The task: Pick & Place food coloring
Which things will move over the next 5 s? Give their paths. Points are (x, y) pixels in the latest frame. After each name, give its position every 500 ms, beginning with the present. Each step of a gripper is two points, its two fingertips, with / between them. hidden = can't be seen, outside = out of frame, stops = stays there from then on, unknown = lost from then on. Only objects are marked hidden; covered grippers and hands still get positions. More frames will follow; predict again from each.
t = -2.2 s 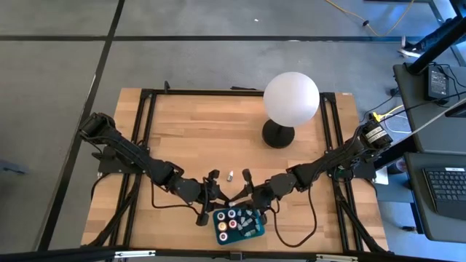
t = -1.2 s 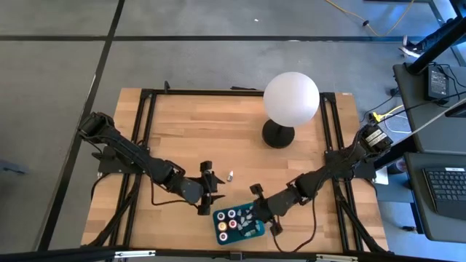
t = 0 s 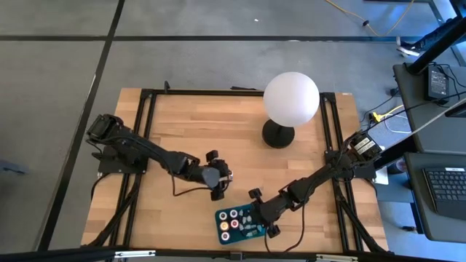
teal tray with food coloring: (241, 223) (242, 223) (242, 223) (242, 223) (242, 223) (243, 223) (243, 222) (243, 221) (267, 207) (275, 202) (278, 199)
robot's right gripper: (252, 224)/(249, 217) (252, 224)/(248, 215) (256, 215)/(253, 205) (272, 207)/(270, 198) (259, 209)/(256, 200) (253, 207)/(251, 198) (254, 205)/(253, 200) (257, 201)/(257, 201) (281, 192)/(281, 192) (295, 187)/(295, 187) (292, 185)/(292, 183)

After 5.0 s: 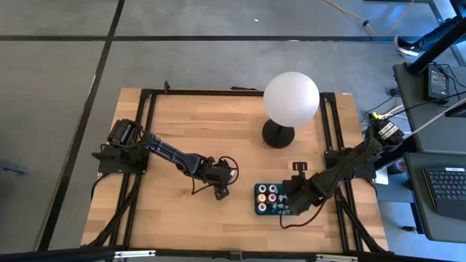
silver piping tip: (231, 175) (231, 174) hidden hidden hidden hidden hidden hidden hidden hidden (257, 214)
robot's left gripper: (223, 178)/(226, 186) (227, 178)/(231, 185) (230, 173)/(233, 181) (233, 165)/(238, 172) (231, 165)/(237, 172) (228, 171)/(235, 175) (226, 174)/(233, 179) (228, 176)/(231, 179) (229, 178)/(231, 181) (246, 198)/(247, 203) (255, 210)/(254, 216)
robot's right gripper: (292, 185)/(292, 183) (291, 186)/(291, 180) (283, 192)/(283, 184) (281, 192)/(281, 183) (281, 192)/(281, 183) (281, 192)/(281, 183) (280, 191)/(280, 183) (280, 191)/(280, 183) (280, 192)/(281, 183) (268, 214)/(265, 206) (260, 221)/(256, 212)

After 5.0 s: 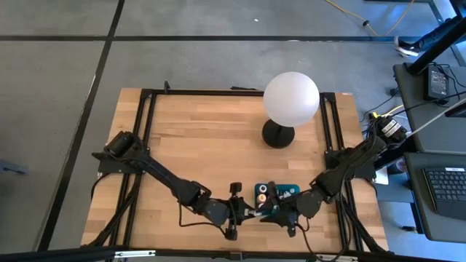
silver piping tip: (257, 214) (257, 214) (257, 213) (255, 205) (283, 204) hidden hidden (291, 201) stops
robot's left gripper: (255, 210)/(254, 216) (256, 210)/(256, 216) (256, 208)/(256, 214) (249, 201)/(248, 211) (241, 190)/(242, 200) (242, 188)/(243, 198) (241, 190)/(243, 200) (236, 182)/(238, 192) (231, 183)/(232, 192) (218, 171)/(217, 179) (199, 154)/(199, 162)
robot's right gripper: (260, 221)/(256, 212) (259, 219)/(256, 213) (257, 213)/(256, 211) (259, 209)/(258, 206) (280, 204)/(280, 201) (286, 203)/(286, 199) (288, 205)/(288, 202) (291, 199)/(291, 195) (292, 206)/(292, 203) (290, 206)/(290, 199) (294, 188)/(293, 178)

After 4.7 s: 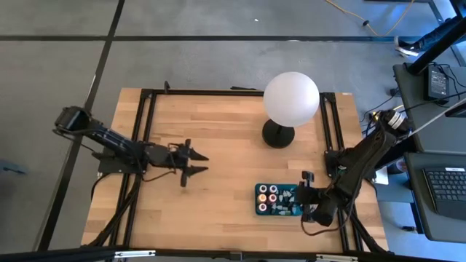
robot's left gripper: (210, 161)/(210, 169) (199, 153)/(198, 161) (192, 141)/(192, 148) (186, 136)/(187, 144) stops
robot's right gripper: (290, 202)/(291, 192) (298, 180)/(297, 170) (303, 171)/(301, 162) (304, 171)/(302, 161) (300, 170)/(299, 160) (304, 178)/(301, 167) (315, 191)/(308, 181) (312, 195)/(306, 185) stops

